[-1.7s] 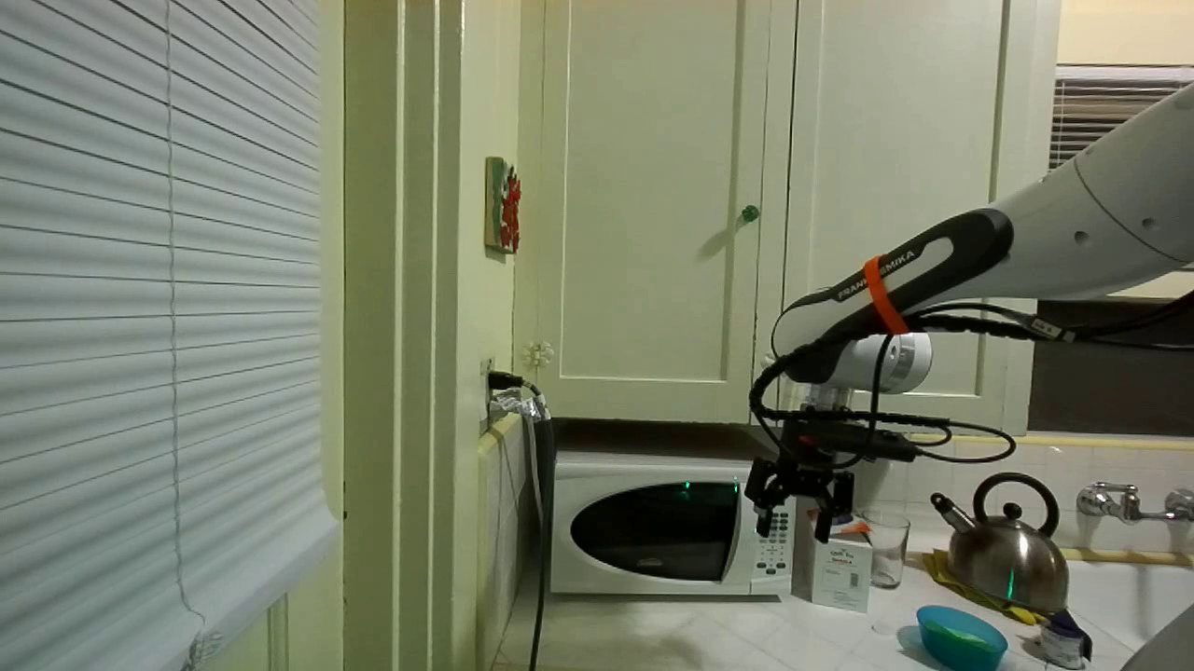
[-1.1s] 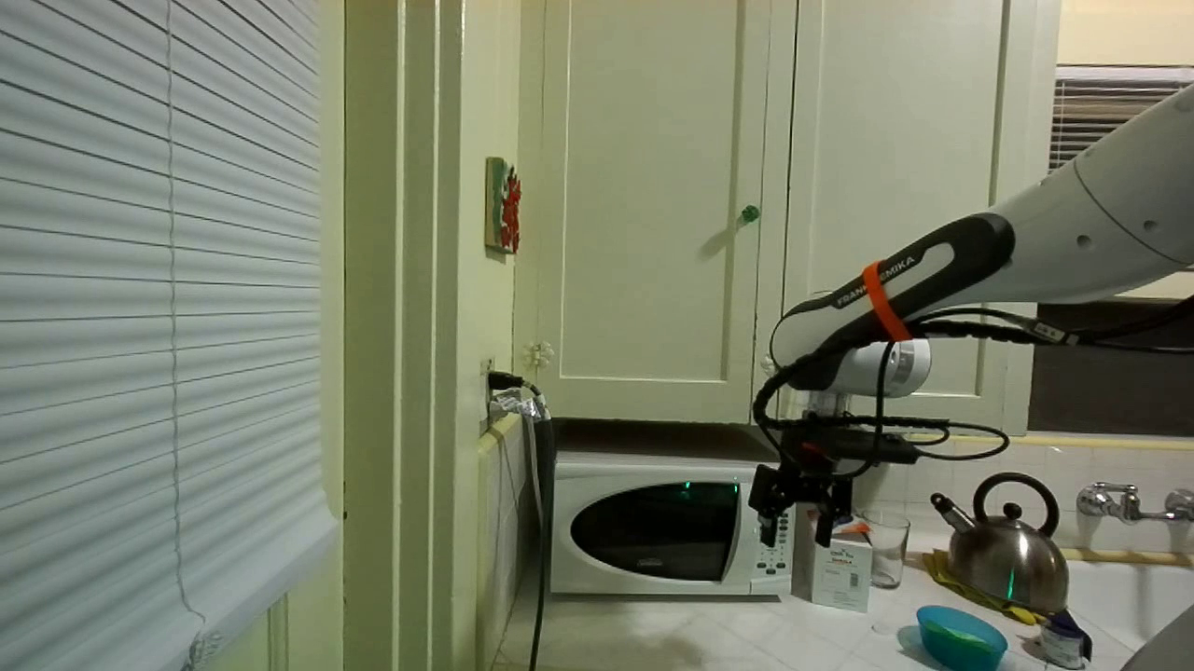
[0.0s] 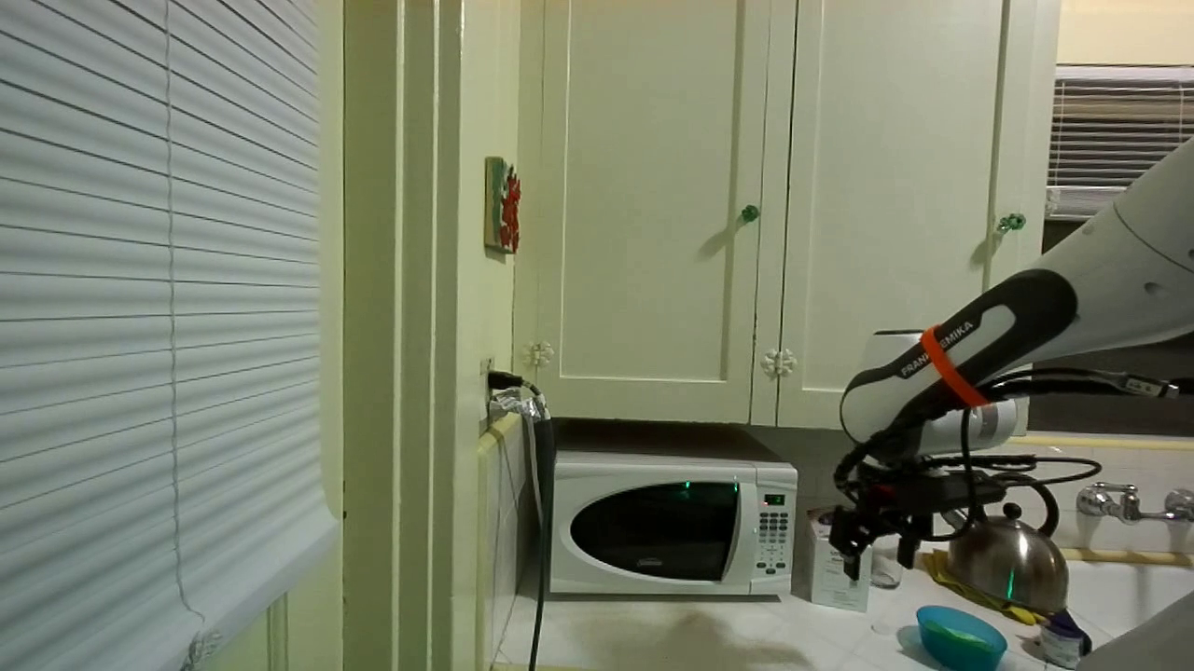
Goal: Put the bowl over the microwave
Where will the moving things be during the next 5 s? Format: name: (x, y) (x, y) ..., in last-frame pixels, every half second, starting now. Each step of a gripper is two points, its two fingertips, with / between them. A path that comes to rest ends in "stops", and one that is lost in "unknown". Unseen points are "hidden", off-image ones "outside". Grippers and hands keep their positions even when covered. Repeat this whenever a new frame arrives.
gripper: (903, 566)/(854, 577) (978, 610)/(922, 621) (866, 597)/(821, 619) (871, 597)/(828, 627) (872, 581)/(832, 616) (947, 607)/(903, 640) (1000, 660)/outside (985, 628)/(942, 655) (966, 629)/(930, 654) (948, 638)/(915, 662) (948, 643)/(929, 654)

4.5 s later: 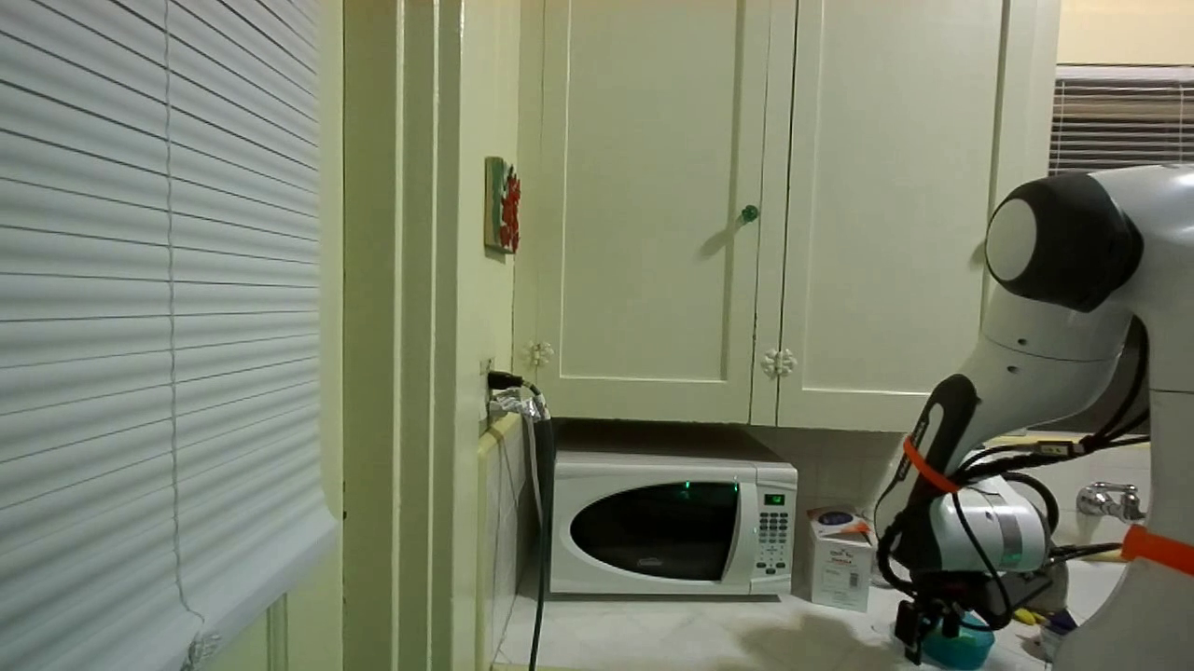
teal plastic bowl: (951, 637) (954, 637) (956, 636) (950, 624) (912, 567) (875, 509) (876, 470) (847, 466) (790, 464) (760, 463) (736, 462)
gripper: (947, 638)/(914, 661) (949, 643)/(931, 654) (967, 650)/(963, 652) (921, 625)/(918, 629) (845, 550)/(842, 553) (850, 524)/(849, 528) (865, 475)/(864, 479) (838, 475)/(836, 479) (780, 474)/(779, 478) (744, 474)/(743, 478) (730, 470)/(729, 473)

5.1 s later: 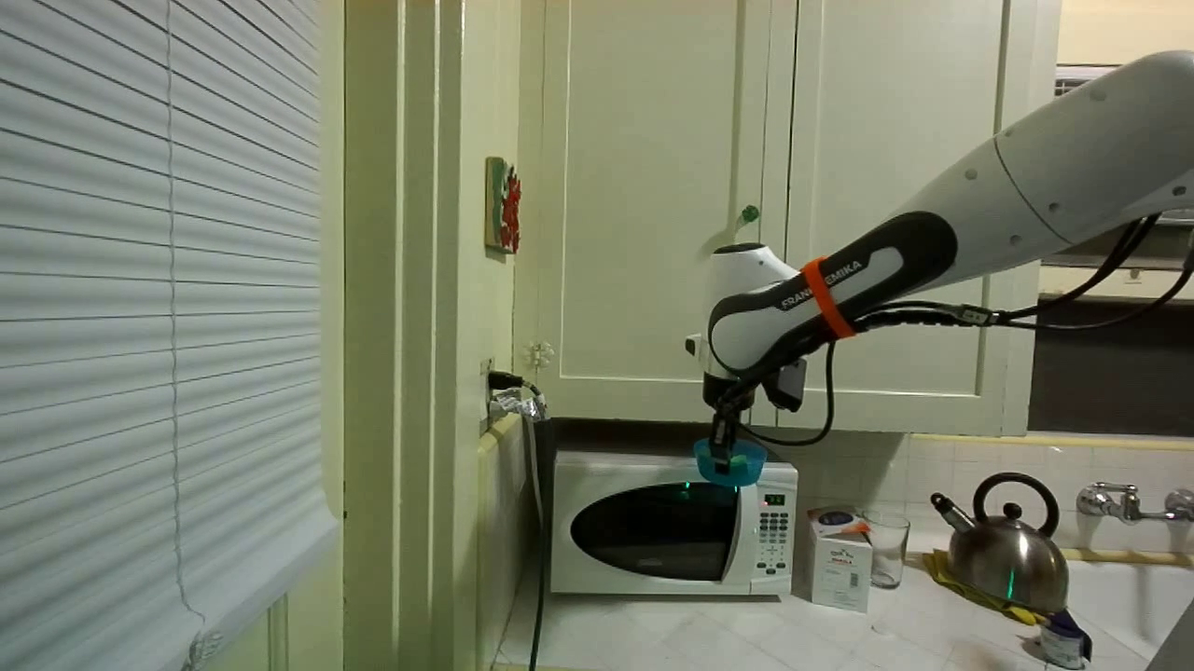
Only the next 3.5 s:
teal plastic bowl: (729, 462) (706, 454) (692, 448) (678, 444) stops
gripper: (724, 469)/(723, 472) (700, 460)/(699, 463) (683, 454)/(682, 457) (670, 445)/(668, 448) (671, 436)/(663, 453) (669, 413)/(656, 443) (703, 408)/(694, 441) unknown

